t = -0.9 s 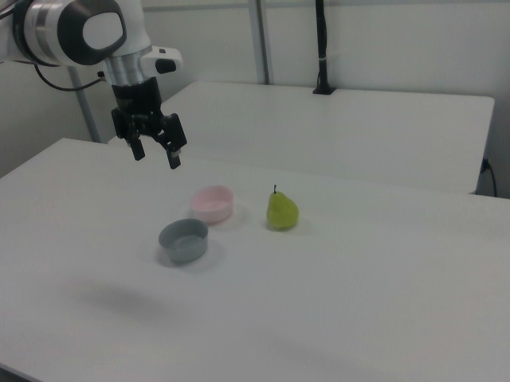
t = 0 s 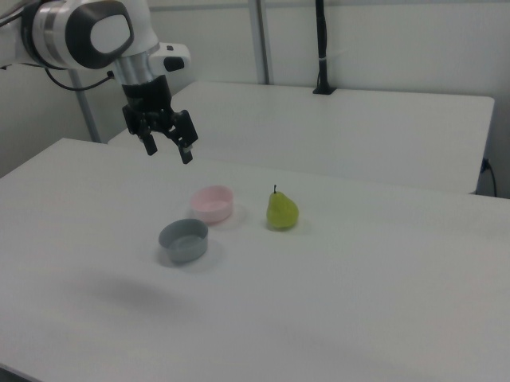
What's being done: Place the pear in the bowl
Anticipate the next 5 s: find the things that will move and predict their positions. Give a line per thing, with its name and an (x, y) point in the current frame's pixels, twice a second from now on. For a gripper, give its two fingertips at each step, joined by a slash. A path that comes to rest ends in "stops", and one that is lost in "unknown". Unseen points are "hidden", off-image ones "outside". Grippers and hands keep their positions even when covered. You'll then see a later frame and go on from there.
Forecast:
green pear: (282, 211) (282, 211) (282, 211) (282, 211) (283, 208) (285, 193) (287, 179) (261, 169) (218, 161) (200, 168) (205, 180)
gripper: (188, 160)/(156, 152) (242, 159)/(212, 151) (272, 176)/(243, 169) (289, 194)/(261, 186) (296, 213)/(268, 206) (298, 217)/(273, 211) (304, 198)/(279, 192) (296, 162)/(270, 156) (234, 154)/(210, 148) (215, 175)/(192, 169) (220, 188)/(198, 181)

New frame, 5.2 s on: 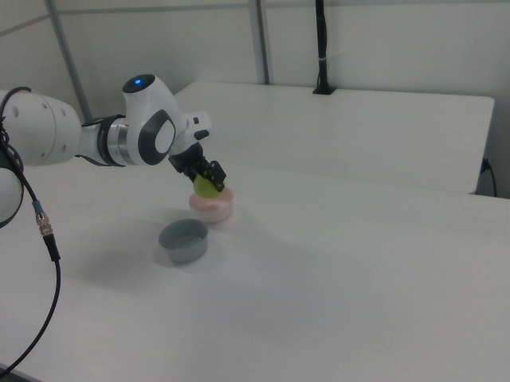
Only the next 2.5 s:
green pear: (206, 181) (207, 189) (207, 196) stops
gripper: (221, 188)/(199, 182) (220, 194)/(198, 188) (222, 197)/(199, 191) (226, 193)/(201, 186) (218, 175)/(192, 168) (195, 162)/(168, 156)

